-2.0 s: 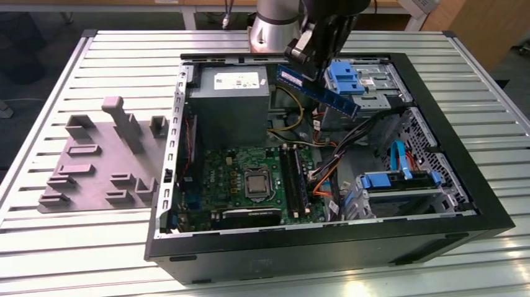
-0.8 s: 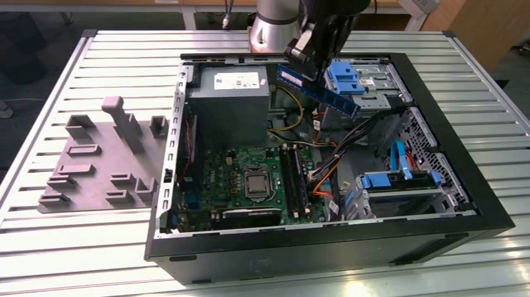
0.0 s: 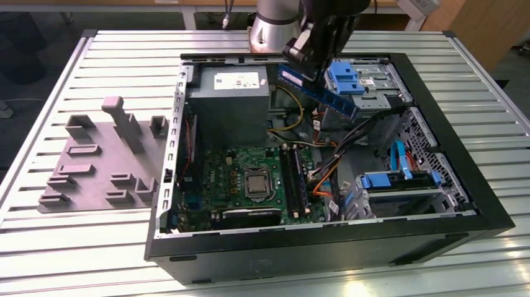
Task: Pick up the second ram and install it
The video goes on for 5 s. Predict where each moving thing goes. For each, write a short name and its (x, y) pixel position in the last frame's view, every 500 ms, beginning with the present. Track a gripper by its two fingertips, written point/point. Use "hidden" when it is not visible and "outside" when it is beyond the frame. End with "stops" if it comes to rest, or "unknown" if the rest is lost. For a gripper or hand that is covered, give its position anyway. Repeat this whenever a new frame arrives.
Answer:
blue RAM stick: (317, 92) (317, 92) (317, 93) (317, 94) (317, 95) (317, 96) (317, 97) (316, 98) stops

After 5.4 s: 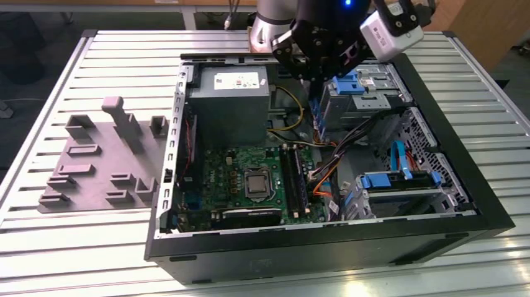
blue RAM stick: (316, 103) (314, 105) (313, 108) (313, 114) (312, 120) (312, 125) (311, 130) (309, 133) (306, 136) (303, 140) (302, 144)
gripper: (313, 104)/(310, 104) (313, 105)/(310, 105) (312, 108)/(310, 108) (311, 112)/(309, 112) (310, 115)/(308, 116) (310, 119)/(308, 119) (309, 123)/(307, 123) (308, 126)/(306, 126) (304, 128)/(301, 128) (301, 132)/(298, 132) (300, 135)/(297, 135)

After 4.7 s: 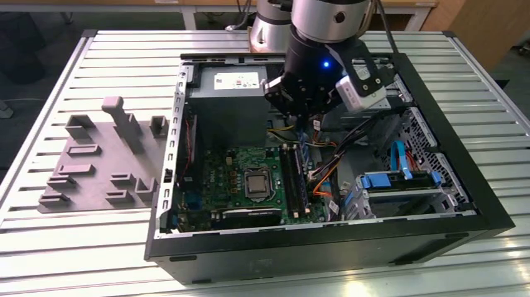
blue RAM stick: (302, 142) (301, 145) (300, 148) (299, 152) (298, 155) (297, 159) (296, 161) (295, 164) (294, 165) stops
gripper: (300, 133)/(298, 133) (299, 136)/(297, 136) (299, 138)/(297, 139) (298, 141)/(296, 141) (297, 144)/(295, 144) (297, 148)/(295, 148) (296, 151)/(294, 151) (295, 152)/(293, 152) (294, 153)/(292, 153) stops

